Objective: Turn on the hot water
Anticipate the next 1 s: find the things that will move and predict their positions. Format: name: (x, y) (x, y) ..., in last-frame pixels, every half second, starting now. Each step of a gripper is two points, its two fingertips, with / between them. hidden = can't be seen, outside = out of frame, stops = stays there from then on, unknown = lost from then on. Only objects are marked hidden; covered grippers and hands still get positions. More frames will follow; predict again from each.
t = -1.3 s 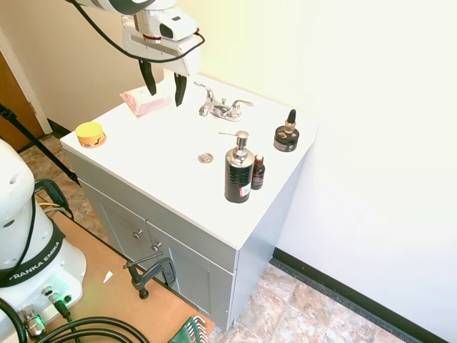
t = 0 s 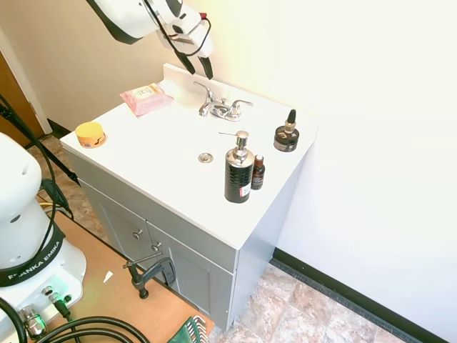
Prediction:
robot gripper: (193, 74)/(210, 79) (198, 85)/(214, 90) (200, 92)/(216, 96)

